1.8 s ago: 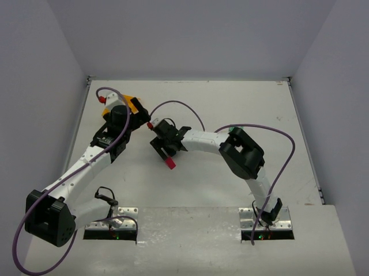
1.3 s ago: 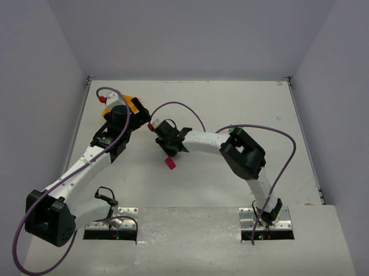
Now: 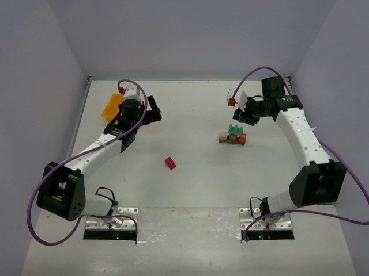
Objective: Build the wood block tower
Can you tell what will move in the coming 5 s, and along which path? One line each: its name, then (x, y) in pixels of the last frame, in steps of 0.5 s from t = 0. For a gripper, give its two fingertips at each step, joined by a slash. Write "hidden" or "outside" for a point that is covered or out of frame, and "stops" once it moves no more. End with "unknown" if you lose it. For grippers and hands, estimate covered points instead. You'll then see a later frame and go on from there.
blue wood block: (239, 118) (238, 121) (236, 124) (236, 127) (236, 127) (236, 127) (236, 127) hidden (236, 128) stops
robot's right gripper: (239, 120)/(241, 115) (237, 125)/(238, 121) (235, 127)/(236, 123) (235, 129)/(236, 124) (235, 129)/(236, 125) (235, 129)/(236, 125) (235, 130)/(236, 124) (234, 133)/(237, 121) (232, 131)/(237, 113) (205, 120)/(214, 101) (186, 153)/(199, 137)

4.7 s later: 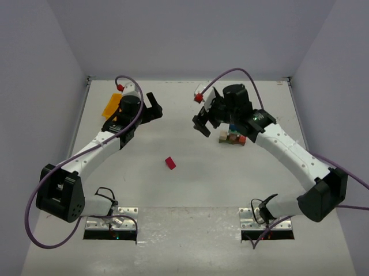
red triangular wood block: (171, 163) hidden hidden hidden (180, 161) (185, 147) (186, 148) (184, 147) (183, 144) stops
robot's left gripper: (142, 113)/(160, 108) (140, 117)/(158, 111) (135, 119)/(153, 112) (134, 119)/(152, 112) (141, 117)/(159, 112) (174, 126)/(180, 140) (181, 136)/(180, 155) (182, 139)/(182, 154) (182, 140)/(182, 152) stops
robot's right gripper: (193, 127)/(205, 109) (177, 167)/(190, 151) (168, 174)/(180, 161) (168, 169)/(174, 164) (180, 166)/(183, 164) (188, 147)/(190, 144) (187, 154)/(188, 150) (185, 154)/(186, 150) (184, 152)/(185, 148) (184, 150)/(184, 146) (183, 149)/(184, 145)

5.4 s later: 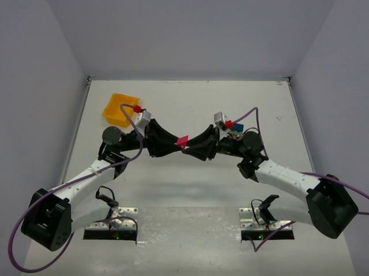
red triangular wood block: (183, 142) (183, 140) (188, 135) (208, 119) (229, 102) (239, 117) (240, 116) (241, 120) (239, 123) stops
robot's left gripper: (181, 142)/(181, 147) (181, 141)/(181, 146) (182, 138)/(182, 142) (189, 115)/(191, 119) (225, 97)/(225, 102) (239, 113)/(238, 118) (239, 113)/(238, 118) (242, 117)/(241, 122) (240, 120)/(238, 124) stops
robot's right gripper: (183, 150)/(184, 146) (182, 150)/(182, 146) (181, 147)/(182, 141) (201, 142)/(215, 135) (251, 142)/(272, 149) (267, 141)/(288, 151) (270, 133)/(289, 144) stops

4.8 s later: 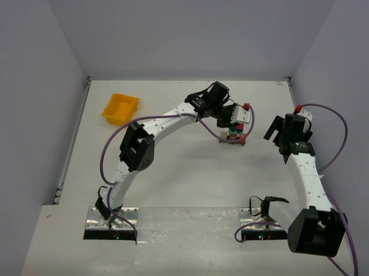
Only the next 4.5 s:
robot's left gripper: (239, 122)/(237, 126) (239, 121)/(238, 125) (239, 121)/(238, 125) (239, 121)/(238, 126) (239, 121)/(238, 126) (240, 116)/(237, 130) (241, 112)/(237, 132) (206, 89)/(220, 107) (162, 104)/(181, 102) (167, 111)/(186, 110)
robot's right gripper: (271, 134)/(290, 145) (271, 134)/(290, 145) (271, 134)/(290, 145) (271, 134)/(290, 145) (271, 134)/(290, 145) (270, 134)/(289, 145) (269, 134)/(288, 144) (267, 138)/(285, 149) (270, 143)/(287, 155) (271, 144)/(287, 157)

